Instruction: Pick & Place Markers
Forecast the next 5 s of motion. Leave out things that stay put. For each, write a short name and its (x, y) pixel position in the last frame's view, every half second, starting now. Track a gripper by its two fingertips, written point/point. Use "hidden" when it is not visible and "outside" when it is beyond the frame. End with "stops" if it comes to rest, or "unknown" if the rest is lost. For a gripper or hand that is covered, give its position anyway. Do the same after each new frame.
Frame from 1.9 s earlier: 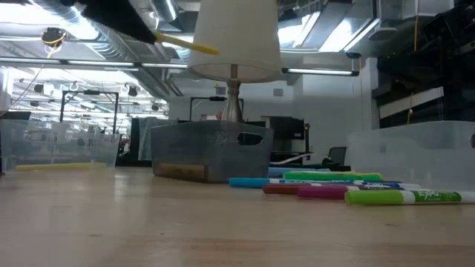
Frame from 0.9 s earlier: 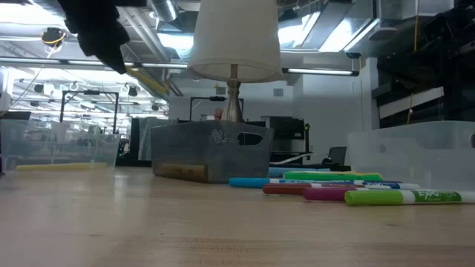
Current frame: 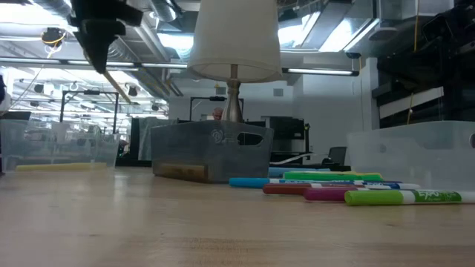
yellow highlighter: (107, 76) (98, 86) (96, 98) (97, 108) (94, 109) (77, 120) (59, 158) (54, 166) stops
robot's left gripper: (99, 71)/(100, 71) (88, 80)/(89, 80) (89, 89)/(90, 90) (89, 98)/(90, 99) (86, 98)/(87, 99) (75, 103)/(76, 105) (68, 106)/(68, 108) (89, 104)/(89, 106) (150, 94)/(150, 95) (217, 43)/(216, 39) outside

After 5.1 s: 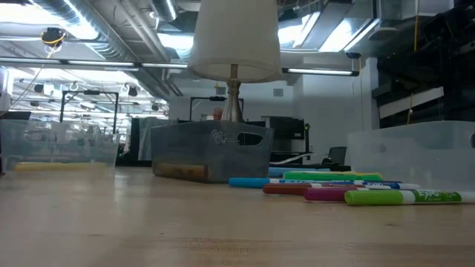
robot's left gripper: outside outside outside outside outside outside (353, 9)/(358, 6) (339, 71)/(342, 70) (339, 80)/(343, 80) (333, 114)/(337, 115) (303, 154)/(307, 155)

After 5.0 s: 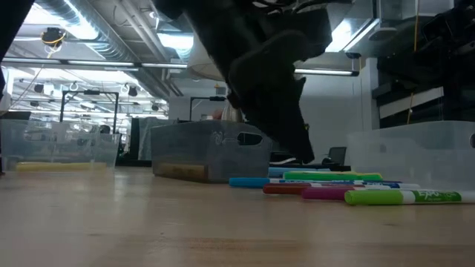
red-brown Expo marker: (327, 188) (327, 188) (327, 188) (328, 187) (332, 136) (335, 105) (337, 74) (345, 56) (352, 46) (353, 45) (355, 43)
robot's left gripper: (303, 154)/(307, 155) (284, 174)/(287, 176) (273, 193)/(276, 196) (277, 189)/(278, 191) (286, 142)/(287, 143) (304, 107)/(307, 107) (316, 80)/(319, 80) (323, 71)/(325, 70) (335, 63)/(337, 62) (337, 59)/(339, 59) (337, 59)/(340, 59)
robot's right gripper: (380, 64)/(377, 66) (380, 64)/(377, 65) (380, 64)/(377, 65) (380, 64)/(377, 65) (380, 64)/(377, 66) (379, 52)/(377, 54) (379, 51)/(377, 53) (380, 49)/(372, 58) (378, 42)/(367, 57) (369, 34)/(358, 48) (359, 33)/(350, 47)

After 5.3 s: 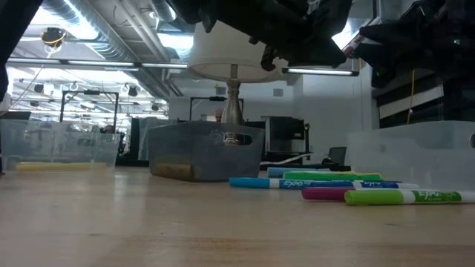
red-brown Expo marker: (355, 42) (356, 41) (357, 40) (355, 44) (348, 49) (349, 52) (367, 73) (389, 96) (403, 114) (409, 139) (417, 177)
robot's left gripper: (338, 59)/(340, 58) (338, 59)/(340, 59) (337, 60)/(341, 58) (333, 65)/(348, 60) (308, 16)/(322, 6) (273, 6)/(286, 3) (297, 11)/(309, 4) outside outside outside outside
robot's right gripper: (356, 30)/(347, 44) (352, 34)/(348, 41) (352, 33)/(350, 37) (354, 34)/(351, 38) (338, 46)/(337, 49) (339, 40)/(338, 44) (360, 69)/(360, 71) (383, 94)/(384, 95) (400, 119)/(400, 119) (401, 124)/(401, 123) (399, 114)/(398, 114)

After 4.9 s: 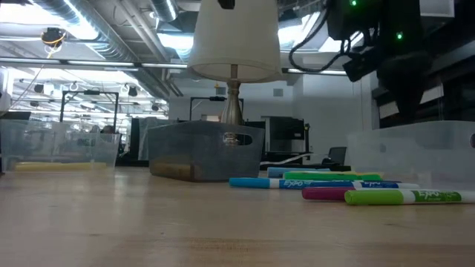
robot's right gripper: (401, 122)/(401, 121) (367, 69)/(367, 72) (390, 41)/(385, 49) outside outside outside outside outside outside outside outside

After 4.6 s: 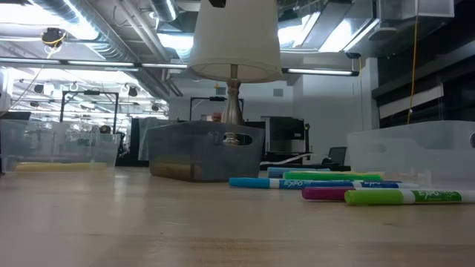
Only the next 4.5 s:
robot's right gripper: outside outside outside outside outside outside outside outside outside (425, 35)/(423, 36)

